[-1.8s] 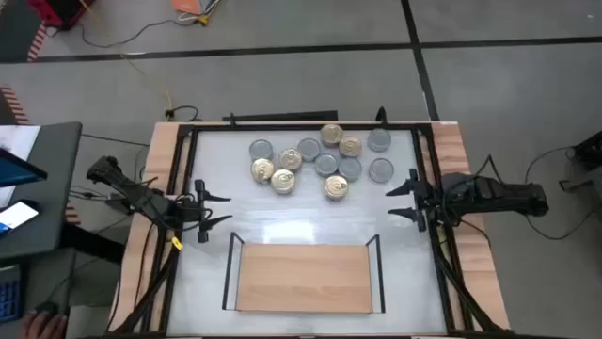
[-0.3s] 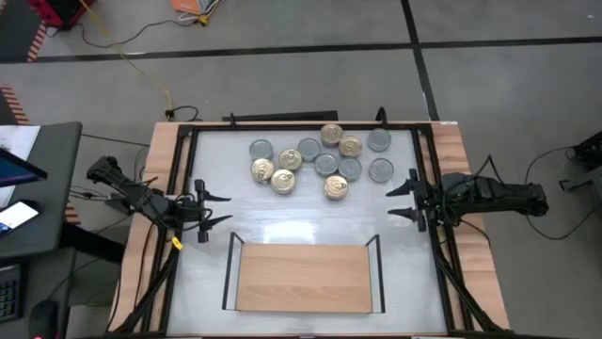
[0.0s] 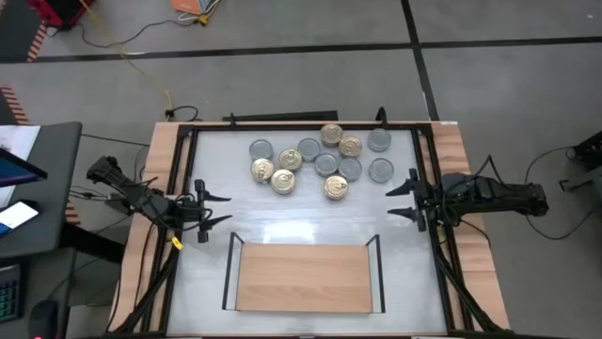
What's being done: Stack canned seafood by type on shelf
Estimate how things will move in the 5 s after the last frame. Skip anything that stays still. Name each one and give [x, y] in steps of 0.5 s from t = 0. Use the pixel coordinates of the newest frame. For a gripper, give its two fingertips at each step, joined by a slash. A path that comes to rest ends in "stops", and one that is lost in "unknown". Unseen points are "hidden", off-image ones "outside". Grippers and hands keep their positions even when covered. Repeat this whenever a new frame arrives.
robot's left gripper: [232, 203]/[233, 217] [232, 203]/[233, 217] [231, 200]/[233, 213] [232, 212]/[230, 227] [232, 214]/[230, 227] [231, 212]/[229, 225] [223, 193]/[223, 205] [224, 177]/[227, 188] [240, 162]/[246, 174] [253, 163]/[257, 173] [254, 165]/[254, 177]
robot's right gripper: [387, 211]/[386, 195] [387, 211]/[386, 195] [387, 212]/[386, 195] [387, 212]/[385, 195] [387, 204]/[385, 189] [396, 194]/[391, 178] [376, 180]/[379, 166] [356, 164]/[361, 152] [345, 151]/[351, 137] [343, 155]/[350, 141] [343, 156]/[350, 142]

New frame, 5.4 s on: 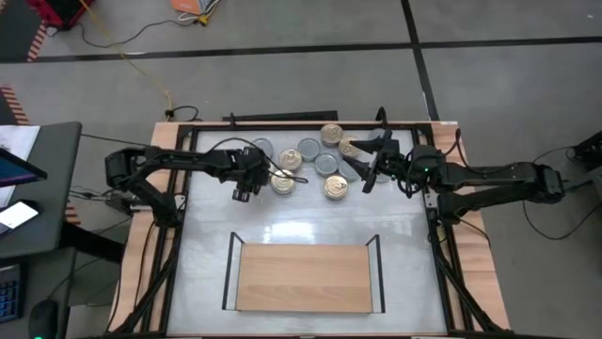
gold pull-tab can: [262, 170] [262, 170] [262, 170] hidden [246, 166] [248, 165] [248, 165] [248, 166] [262, 183] [276, 205] [275, 234]
robot's left gripper: [256, 170]/[253, 181] [257, 169]/[255, 173] [245, 179]/[245, 179] [233, 190]/[233, 190] [244, 171]/[244, 177] [248, 152]/[253, 165] [247, 150]/[254, 165] [243, 160]/[250, 171] [252, 168]/[254, 176] [275, 206]/[273, 215] [282, 249]/[279, 259]
robot's right gripper: [343, 156]/[350, 142] [343, 157]/[350, 142] [343, 156]/[350, 142] [343, 156]/[350, 142] [342, 164]/[346, 148] [341, 168]/[345, 151] [341, 168]/[345, 152] [341, 168]/[345, 152] [341, 168]/[345, 151] [357, 172]/[360, 155] [368, 178]/[369, 159]

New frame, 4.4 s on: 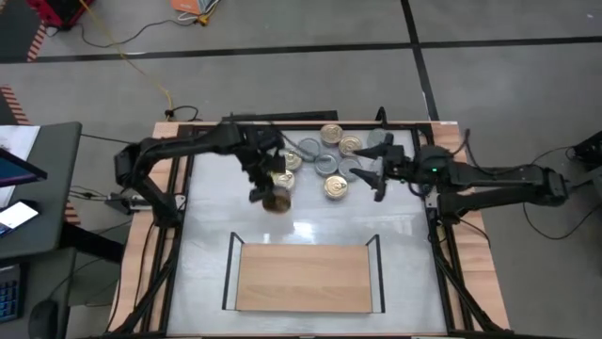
gold pull-tab can: [277, 200] [276, 228] [275, 256] [274, 278] [277, 273] stops
robot's left gripper: [274, 195]/[273, 203] [283, 243]/[279, 253] [277, 270]/[274, 278] [272, 271]/[270, 282] [277, 261]/[276, 275] [274, 250]/[271, 268] [281, 199]/[277, 219] [280, 176]/[281, 195] [273, 159]/[277, 174] [257, 140]/[265, 154] [241, 136]/[253, 142]
robot's right gripper: [350, 169]/[353, 152] [368, 179]/[368, 160] [368, 179]/[369, 160] [368, 179]/[369, 160] [368, 179]/[369, 160] [368, 179]/[369, 160] [368, 179]/[369, 160] [367, 180]/[367, 161] stops

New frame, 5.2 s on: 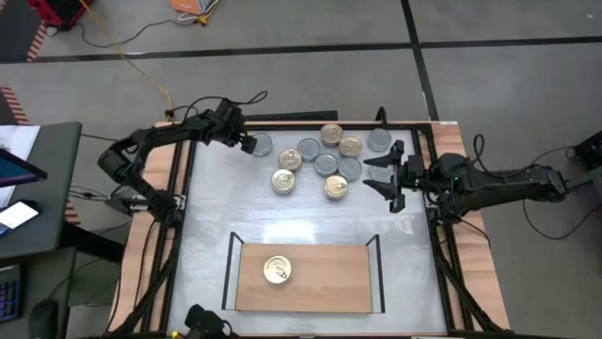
silver can: [261, 144] [261, 144] [252, 144] [258, 149] [263, 154] [267, 157] [267, 156] [267, 156] [269, 158] [279, 182] [298, 224]
robot's left gripper: [241, 140]/[252, 145] [241, 140]/[251, 145] [236, 152]/[246, 159] [225, 155]/[233, 165] [249, 153]/[253, 166] [256, 145]/[256, 159] [267, 145]/[266, 158] [266, 149]/[265, 162] [260, 159]/[259, 165] [282, 180]/[280, 185] [306, 222]/[303, 228]
robot's right gripper: [363, 180]/[364, 161] [363, 180]/[364, 161] [363, 180]/[364, 161] [363, 180]/[364, 160] [363, 179]/[364, 160] [363, 180]/[363, 161] [363, 180]/[364, 161] [363, 180]/[364, 161] [362, 180]/[363, 161] [365, 182]/[366, 163] [389, 188]/[387, 168]

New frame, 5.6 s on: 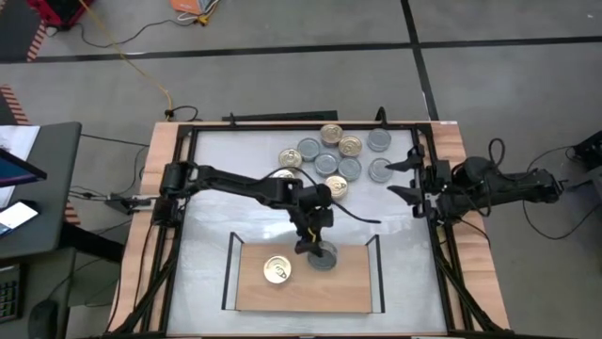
silver can: [322, 255] [320, 267] stops
gold pull-tab can: [283, 182] [283, 182] [283, 182] [283, 182] [283, 182] [283, 182] [283, 182] [283, 182] [283, 182] [251, 193] [251, 193]
robot's left gripper: [322, 253]/[321, 259] [318, 268]/[317, 275] [324, 251]/[322, 264] [308, 191]/[306, 208] [287, 156]/[291, 170] [273, 142]/[282, 150] [276, 144]/[284, 151] [284, 151]/[287, 162] [286, 166]/[288, 177] [254, 171]/[256, 182] [259, 156]/[263, 169]

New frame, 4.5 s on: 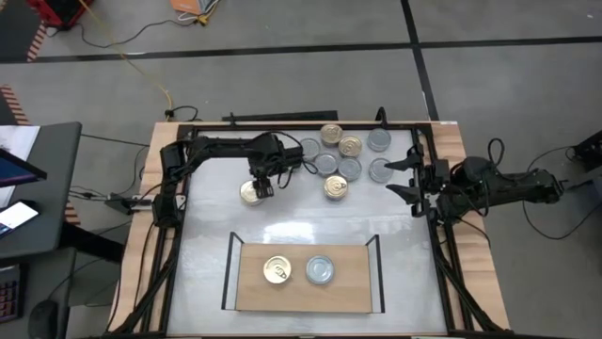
gold pull-tab can: [251, 193] [251, 193] [252, 193] [253, 192] [253, 192] [250, 190] [245, 187] [249, 178] [252, 172] [250, 173] [245, 174]
robot's left gripper: [254, 171]/[256, 182] [259, 156]/[263, 169] [233, 168]/[240, 178] [234, 175]/[242, 183] [237, 180]/[244, 186] [239, 180]/[241, 182] [235, 179]/[235, 179] [230, 177]/[230, 177] [239, 172]/[239, 172] stops

